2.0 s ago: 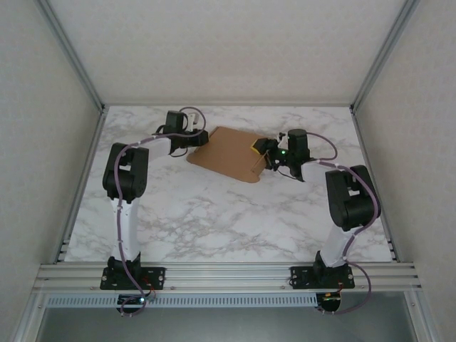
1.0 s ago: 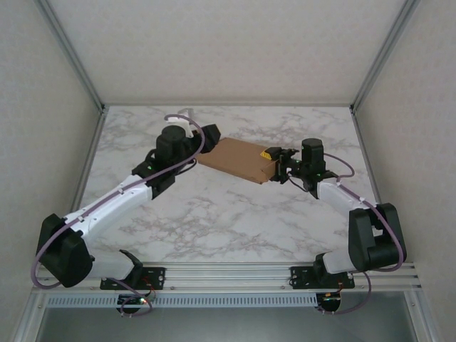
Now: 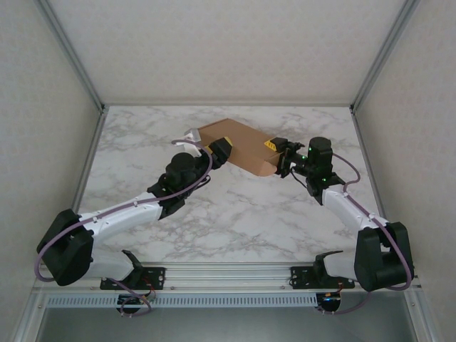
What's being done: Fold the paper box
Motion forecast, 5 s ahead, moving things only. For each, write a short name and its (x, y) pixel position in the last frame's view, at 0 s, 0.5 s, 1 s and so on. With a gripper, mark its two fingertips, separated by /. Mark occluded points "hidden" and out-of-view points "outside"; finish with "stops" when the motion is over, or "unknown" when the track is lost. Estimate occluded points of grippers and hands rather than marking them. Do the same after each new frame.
brown cardboard box: (237, 146) (235, 142) (233, 141) (231, 142) (223, 147) (217, 149) (211, 152) (209, 154) (206, 153) (202, 153) (201, 154)
robot's left gripper: (216, 144)/(228, 139) (214, 151)/(225, 137) (215, 151)/(222, 136) (214, 144)/(219, 132) (205, 146)/(209, 135) (195, 155)/(199, 144) (186, 154)/(189, 142) (185, 157)/(188, 145) (181, 157)/(184, 146) (177, 156)/(180, 145) (177, 159)/(180, 148)
robot's right gripper: (265, 144)/(263, 157) (266, 143)/(264, 155) (266, 139)/(264, 152) (264, 139)/(262, 152) (259, 147)/(258, 163) (260, 158)/(263, 176) (272, 159)/(283, 163) (246, 181)/(262, 161) (237, 188)/(244, 166) (242, 179)/(252, 158) (230, 175)/(239, 153)

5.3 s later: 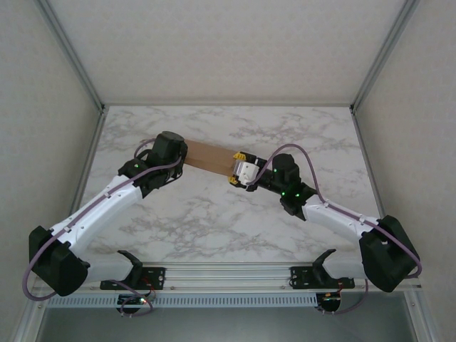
brown cardboard box: (201, 155) (203, 162) (205, 168) (208, 175) (211, 175) stops
robot's left gripper: (178, 158)/(181, 147) (178, 161)/(184, 141) (166, 155)/(179, 142) (148, 139)/(164, 134) (160, 142)/(174, 137) (160, 139)/(174, 133) (139, 129)/(156, 124) (136, 135)/(154, 130) (142, 138)/(161, 134) (138, 138)/(158, 135) (138, 138)/(157, 135)
robot's right gripper: (228, 173)/(233, 158) (229, 174)/(234, 160) (236, 180)/(241, 167) (240, 183)/(243, 170) (240, 187)/(244, 172) (242, 183)/(251, 161) (253, 145)/(273, 128) (270, 141)/(285, 138) (255, 172)/(269, 165) (256, 169)/(259, 168) (256, 166)/(256, 166)

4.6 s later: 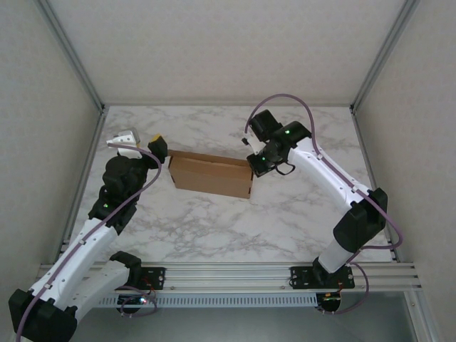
brown cardboard box: (212, 175) (213, 172) (214, 170) (215, 169) (217, 171) (217, 181) (216, 181) (215, 181) (219, 178) (228, 172) (237, 166)
robot's left gripper: (138, 138)/(158, 135) (138, 138)/(157, 135) (137, 138)/(156, 134) (136, 138)/(156, 134) (137, 139)/(157, 135) (149, 140)/(169, 140) (156, 162)/(175, 168) (154, 170)/(173, 175) (158, 169)/(177, 173) (175, 150)/(191, 157) (181, 143)/(195, 155)
robot's right gripper: (257, 169)/(258, 168) (257, 164)/(257, 164) (256, 164)/(256, 164) (255, 163)/(255, 163) (260, 164)/(260, 164) (259, 160)/(259, 160) (256, 161)/(256, 161) (254, 160)/(254, 160) (259, 158)/(259, 158) (279, 153)/(279, 153) (279, 152)/(279, 152)

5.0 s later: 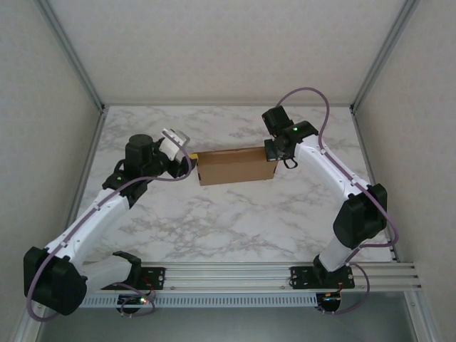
brown cardboard box: (237, 166) (236, 166) (235, 165) (234, 162) (233, 156) (234, 157) (234, 157) (233, 157) (231, 157) (227, 157) (226, 158)
robot's left gripper: (181, 143)/(195, 155) (179, 147)/(190, 158) (187, 148)/(192, 153) (193, 145)/(193, 146) (196, 134)/(196, 134) (196, 136)/(196, 136) (195, 136)/(195, 136) (194, 136)/(195, 136) (192, 136)/(192, 136) (185, 136)/(186, 136) (184, 140)/(184, 140)
robot's right gripper: (279, 152)/(279, 152) (278, 153)/(278, 153) (277, 153)/(277, 153) (277, 154)/(277, 154) (276, 154)/(276, 154) (276, 154)/(276, 154) (276, 154)/(276, 154) (275, 155)/(275, 155) (274, 154)/(274, 154) (271, 153)/(271, 153) (269, 152)/(269, 152)

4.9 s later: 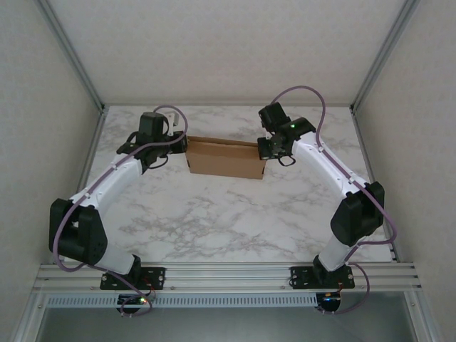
robot's left gripper: (184, 139)/(184, 139) (184, 144)/(185, 144) (184, 152)/(185, 152) (183, 151)/(183, 151) (187, 148)/(188, 148) (189, 147)/(190, 147) (190, 147)/(190, 147) (185, 151)/(192, 151) (183, 142)/(194, 140) (190, 146)/(196, 145) (187, 155)/(190, 154)
robot's right gripper: (269, 152)/(269, 152) (269, 154)/(269, 154) (269, 158)/(270, 157) (267, 160)/(279, 159) (266, 163)/(279, 163) (271, 150)/(277, 151) (272, 156)/(278, 157) (272, 156)/(276, 156) (272, 156)/(276, 157) (272, 157)/(276, 157) (272, 163)/(276, 163)

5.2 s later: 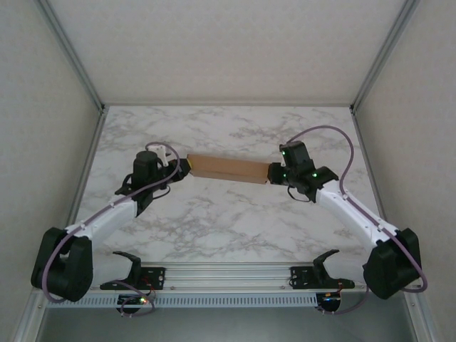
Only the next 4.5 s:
brown cardboard box: (229, 169) (227, 194) (224, 192) (225, 186) (228, 178) stops
robot's left gripper: (185, 164)/(189, 163) (179, 187)/(187, 183) (183, 184)/(192, 180) (188, 179)/(194, 176) (190, 172)/(199, 167) (164, 136)/(186, 129) (126, 152)/(153, 149) (121, 171)/(145, 165) (121, 166)/(146, 160) (122, 166)/(146, 160)
robot's right gripper: (272, 172)/(275, 172) (269, 191)/(277, 192) (263, 197)/(272, 199) (262, 183)/(268, 185) (264, 175)/(270, 176) (263, 149)/(288, 152) (269, 155)/(295, 147) (294, 167)/(319, 165) stops

